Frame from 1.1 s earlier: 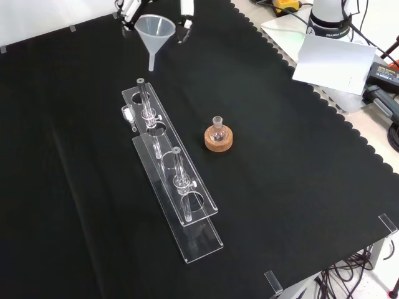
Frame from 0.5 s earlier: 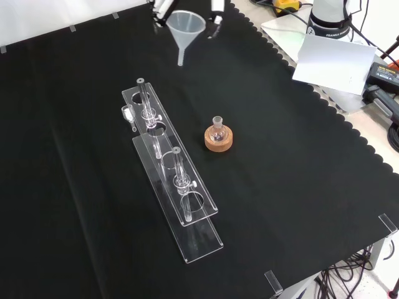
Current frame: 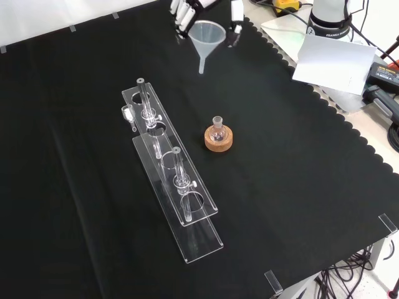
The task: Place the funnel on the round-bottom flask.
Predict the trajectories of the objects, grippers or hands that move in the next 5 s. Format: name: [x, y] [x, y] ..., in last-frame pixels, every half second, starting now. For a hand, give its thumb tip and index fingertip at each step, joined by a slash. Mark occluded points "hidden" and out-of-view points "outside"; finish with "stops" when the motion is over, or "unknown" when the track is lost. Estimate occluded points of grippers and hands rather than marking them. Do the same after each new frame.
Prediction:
translucent plastic funnel: [206, 40] [209, 55] [213, 69] [217, 83] [217, 87] [216, 91] [217, 94] [221, 101] stops
white five-fingered robot hand: [231, 44]/[183, 39] [234, 57]/[187, 55] [237, 70]/[192, 71] [240, 83]/[196, 87] [239, 88]/[195, 91] [238, 92]/[195, 95] [239, 95]/[196, 98] [242, 102]/[200, 106] [243, 104]/[201, 109] stops

